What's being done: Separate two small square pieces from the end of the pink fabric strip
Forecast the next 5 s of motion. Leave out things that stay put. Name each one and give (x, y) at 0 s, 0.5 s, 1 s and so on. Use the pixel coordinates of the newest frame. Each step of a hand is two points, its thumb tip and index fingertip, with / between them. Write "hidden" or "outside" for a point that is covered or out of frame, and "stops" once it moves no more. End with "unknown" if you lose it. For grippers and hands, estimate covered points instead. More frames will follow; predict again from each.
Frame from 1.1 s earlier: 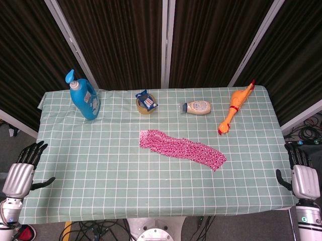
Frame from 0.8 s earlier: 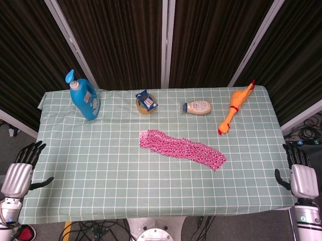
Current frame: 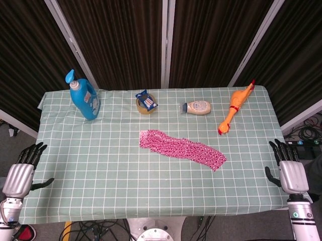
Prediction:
pink patterned card: (216, 160) (216, 160) (216, 160) (216, 160) (215, 162) (211, 168) (201, 177) (196, 182) stops
pink patterned card: (214, 160) (214, 160) (214, 160) (214, 160) (214, 160) (214, 160) (214, 160) (214, 160) (215, 160) (216, 161) (224, 168)
left robot hand: (54, 179)/(47, 146) (54, 180)/(48, 147) (54, 181)/(48, 148) (52, 181)/(45, 148) (52, 181)/(45, 148) (51, 181)/(44, 148) (46, 180)/(38, 147) (44, 180)/(35, 147) (44, 180)/(35, 147) stops
right robot hand: (267, 167)/(270, 142) (258, 166)/(251, 141) (243, 176)/(232, 157) (234, 175)/(225, 160) (229, 176)/(220, 162) (224, 181)/(215, 169) (215, 189)/(205, 177) (219, 182)/(210, 169) (223, 176)/(214, 163) (224, 173)/(216, 160) (232, 179)/(224, 167)

